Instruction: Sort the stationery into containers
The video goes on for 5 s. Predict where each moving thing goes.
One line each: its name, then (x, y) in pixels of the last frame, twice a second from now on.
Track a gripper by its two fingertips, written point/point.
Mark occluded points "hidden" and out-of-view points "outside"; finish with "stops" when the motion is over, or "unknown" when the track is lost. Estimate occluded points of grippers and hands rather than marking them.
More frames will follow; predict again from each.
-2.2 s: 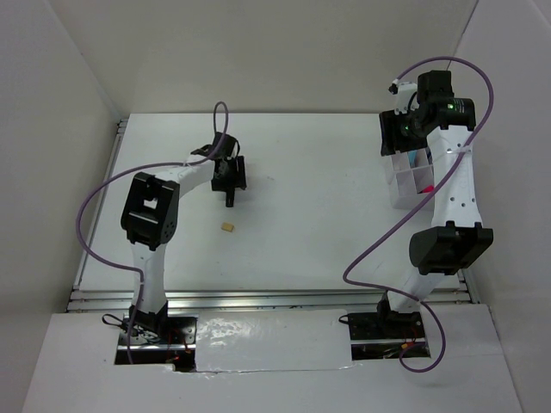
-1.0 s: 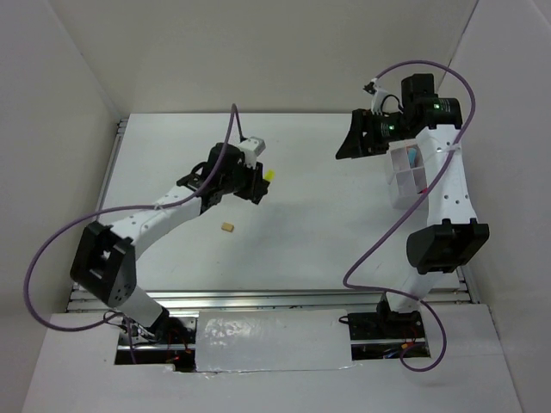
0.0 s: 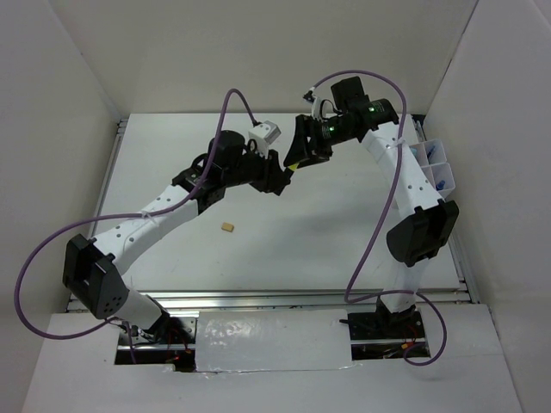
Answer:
yellow highlighter with black body: (287, 176) (307, 168) (372, 156) (433, 160) (429, 165) (423, 175) (419, 188) stops
robot's left gripper: (284, 176)/(290, 180) (282, 175)/(293, 181) (236, 164)/(261, 171) (233, 174)/(257, 183) (232, 179)/(255, 189) (232, 192)/(248, 206) (230, 213)/(239, 228) (225, 218)/(230, 233) (224, 223)/(227, 235) (231, 222)/(232, 233) (231, 225)/(233, 232)
robot's right gripper: (284, 164)/(295, 166) (291, 164)/(294, 164) (404, 149)/(408, 149) (437, 153)/(441, 153) (429, 155)/(433, 155) (423, 161)/(431, 161) (414, 156)/(427, 156) (398, 143)/(410, 142) (388, 148)/(400, 147) (384, 149)/(396, 148) (374, 150)/(386, 149)

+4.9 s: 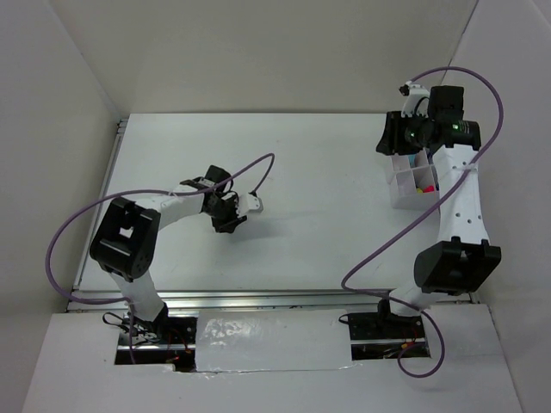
small tan eraser: hidden (238, 166) (236, 158) (236, 156) hidden hidden (347, 153) hidden hidden hidden (402, 192)
robot's left gripper: (231, 225)/(232, 231) (239, 172)/(242, 175) (233, 144)/(237, 141) (236, 151)/(240, 146) (239, 149)/(242, 145) (236, 155)/(248, 140) (222, 161)/(243, 157) (231, 174)/(249, 175) (231, 175)/(249, 176) (230, 175)/(249, 175) (225, 177)/(246, 176)
robot's right gripper: (377, 149)/(389, 148) (337, 157)/(349, 153) (263, 158)/(279, 151) (234, 158)/(249, 152) (233, 161)/(243, 158) (247, 157)/(249, 156) (367, 172)/(370, 171) (406, 187)/(408, 187) (406, 184)/(408, 183) (403, 188)/(408, 188) (398, 177)/(406, 176)

